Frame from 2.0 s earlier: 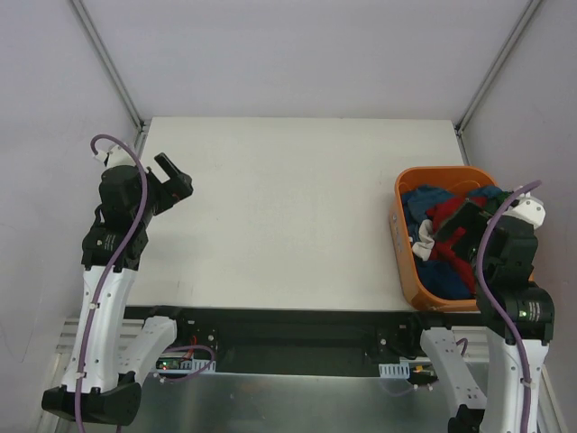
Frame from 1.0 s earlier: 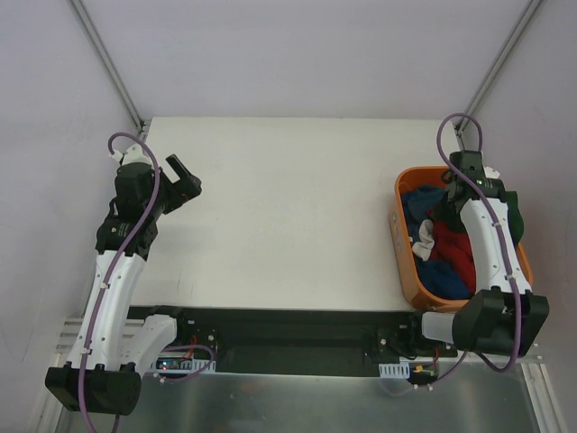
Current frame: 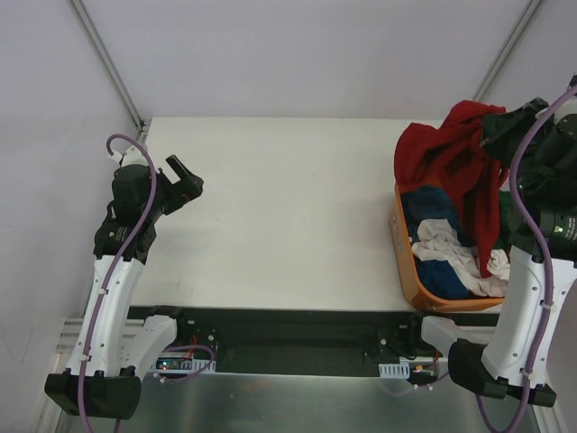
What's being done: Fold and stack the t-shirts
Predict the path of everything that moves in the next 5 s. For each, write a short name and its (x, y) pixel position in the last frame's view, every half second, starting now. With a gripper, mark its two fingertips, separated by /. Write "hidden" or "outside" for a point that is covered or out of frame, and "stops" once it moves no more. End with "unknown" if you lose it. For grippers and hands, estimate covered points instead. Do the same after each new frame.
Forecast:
red t-shirt: (456, 169) (374, 98) (294, 219) (284, 243) (284, 244) (284, 243) (285, 243) (284, 239) (280, 207) (260, 218) (282, 232)
robot's left gripper: (172, 195)/(201, 179) (172, 195)/(201, 179) (164, 195)/(193, 178) (192, 201)/(219, 185) (222, 253)/(248, 240) (232, 259)/(249, 250) (246, 248)/(247, 247) (240, 243)/(241, 243) (201, 179)/(202, 179) (173, 167)/(174, 167) (189, 161)/(219, 147)
robot's right gripper: (490, 117)/(490, 117) (413, 33)/(413, 33) (312, 178)/(324, 171) (336, 216)/(365, 207) (333, 224)/(362, 218) (320, 235)/(346, 226) (303, 222)/(321, 213) (313, 213)/(313, 213) (339, 177)/(339, 177) (351, 186)/(351, 186) (338, 161)/(365, 162)

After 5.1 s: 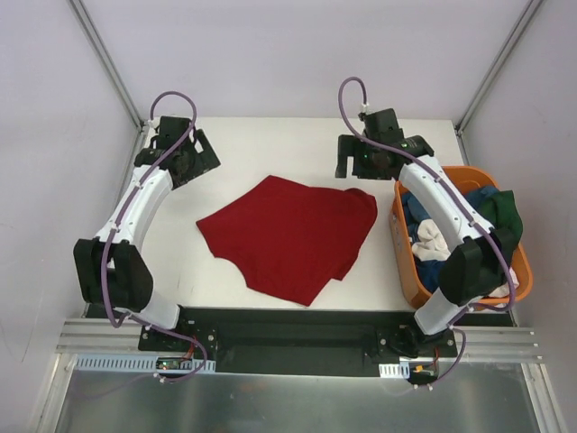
red t-shirt: (290, 235) (292, 234) (292, 234) (292, 234) (292, 234) (290, 236) (261, 235) (267, 200) (281, 131) (274, 176) (284, 205)
robot's left gripper: (187, 178)/(216, 164) (180, 225)/(208, 207) (188, 251)/(214, 231) (202, 248)/(222, 232) (217, 233)/(218, 232) (212, 240)/(213, 239) (189, 180)/(189, 180) (167, 120)/(168, 119) (182, 29)/(183, 29) (180, 192)/(188, 187) (171, 231)/(194, 208)
robot's right gripper: (338, 174)/(368, 175) (330, 224)/(360, 218) (324, 265)/(352, 258) (323, 278)/(352, 272) (313, 296)/(340, 290) (319, 287)/(319, 287) (327, 228)/(327, 228) (348, 145)/(348, 145) (345, 61)/(345, 61) (323, 214)/(323, 214) (312, 251)/(337, 237)

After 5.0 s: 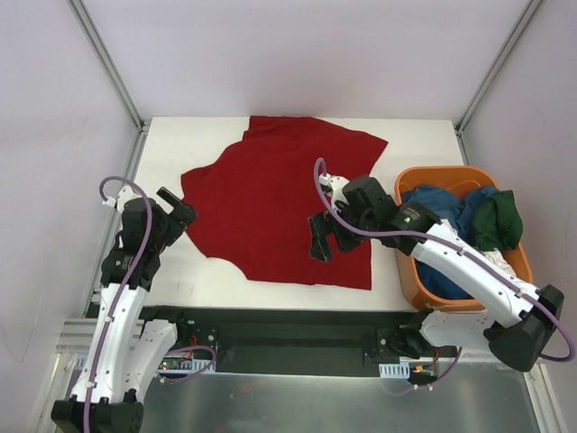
red t-shirt: (284, 205) (284, 205) (280, 206) (272, 207) (265, 207) (265, 207) (264, 207) (265, 208) (268, 215) (262, 226) (262, 226)
robot's left gripper: (169, 231)/(193, 208) (206, 237)/(231, 218) (221, 233)/(243, 214) (195, 214)/(214, 193) (214, 194)/(238, 182) (238, 187)/(256, 180) (232, 149)/(251, 145) (226, 174)/(247, 168) (223, 182)/(244, 175) (209, 182)/(233, 174) (198, 219)/(221, 201)
robot's right gripper: (312, 254)/(337, 239) (317, 243)/(345, 236) (300, 267)/(326, 258) (220, 290)/(238, 275) (267, 245)/(287, 231) (287, 235)/(310, 219) (305, 207)/(331, 198) (306, 183)/(330, 182) (307, 216)/(332, 215) (288, 249)/(314, 237) (290, 186)/(316, 176)

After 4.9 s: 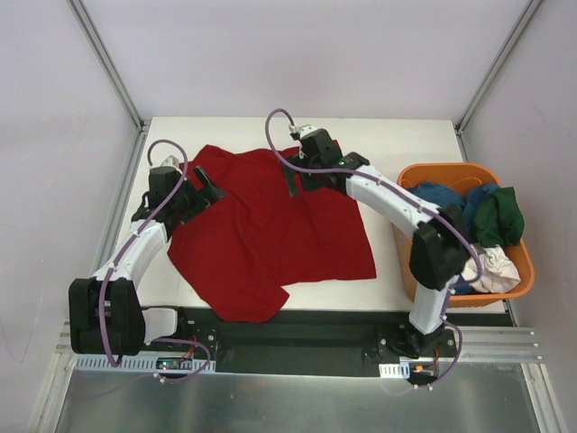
red t-shirt: (262, 226) (262, 226) (263, 203) (262, 196) (262, 196) (262, 196) (262, 196) (262, 196) (262, 195) (262, 191) (258, 183)
robot's left gripper: (201, 208)/(223, 192) (201, 224)/(222, 205) (215, 173)/(235, 156) (183, 162)/(209, 144) (164, 269)/(187, 243) (179, 276)/(189, 265) (185, 265)/(187, 263) (184, 263)/(185, 262) (183, 259)/(183, 258) (179, 250)/(179, 249) (154, 191)/(155, 190)
robot's right gripper: (290, 189)/(317, 179) (294, 188)/(318, 179) (319, 181)/(345, 179) (320, 172)/(347, 167) (330, 226)/(358, 220) (334, 241)/(362, 234) (336, 246)/(365, 240) (326, 271)/(352, 261) (330, 277)/(345, 271) (341, 268)/(341, 268) (357, 207)/(357, 207)

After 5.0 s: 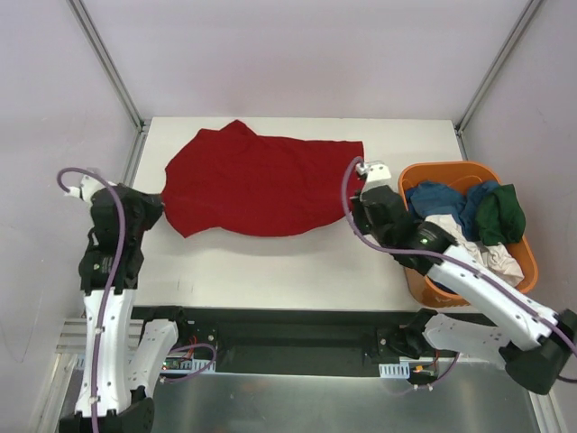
red t-shirt: (260, 181) (233, 212) (236, 245) (269, 240) (271, 216) (272, 218) (273, 229) stops
robot's left gripper: (156, 196)/(157, 195) (68, 150)/(69, 150) (41, 91)/(42, 91) (187, 112)/(187, 112) (207, 135)/(208, 134) (205, 154)/(205, 153) (200, 188)/(201, 187) (199, 208)/(199, 207) (198, 216)/(198, 215) (198, 215)/(199, 214) (204, 199)/(205, 198)
robot's right gripper: (355, 211)/(355, 211) (410, 160)/(410, 160) (439, 135)/(439, 135) (366, 152)/(366, 152) (348, 151)/(348, 151) (356, 150)/(356, 150) (369, 148)/(369, 148) (370, 160)/(370, 160) (373, 181)/(377, 180) (356, 181)/(372, 176) (276, 210)/(290, 200)

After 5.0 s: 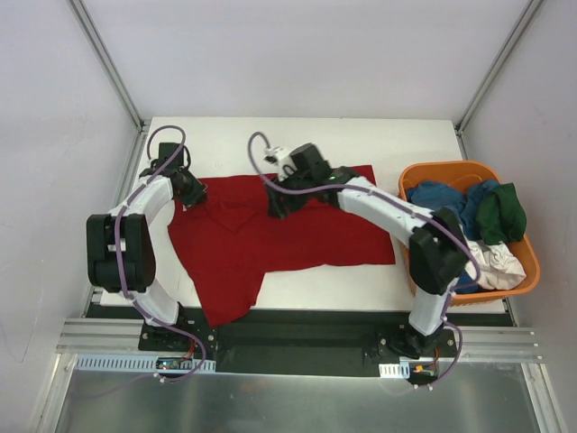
red t-shirt: (274, 233) (274, 233) (274, 233) (274, 233) (274, 233) (274, 234) (274, 233) (273, 232) (266, 219) (260, 207) (260, 207)
robot's left gripper: (205, 199)/(206, 198) (208, 206)/(208, 205) (209, 211)/(209, 211) (209, 213)/(210, 212) (209, 221)/(209, 221) (205, 253)/(217, 239) (197, 235)/(218, 211) (207, 224)/(228, 203) (202, 200)/(221, 179) (200, 182)/(219, 162) (179, 215)/(202, 192)
robot's right gripper: (270, 214)/(282, 204) (228, 229)/(236, 222) (231, 231)/(236, 227) (235, 225)/(235, 225) (239, 221)/(239, 221) (251, 236)/(258, 229) (262, 225)/(285, 210) (303, 212)/(328, 207) (301, 198)/(324, 195) (298, 195)/(321, 191) (312, 210)/(336, 201)

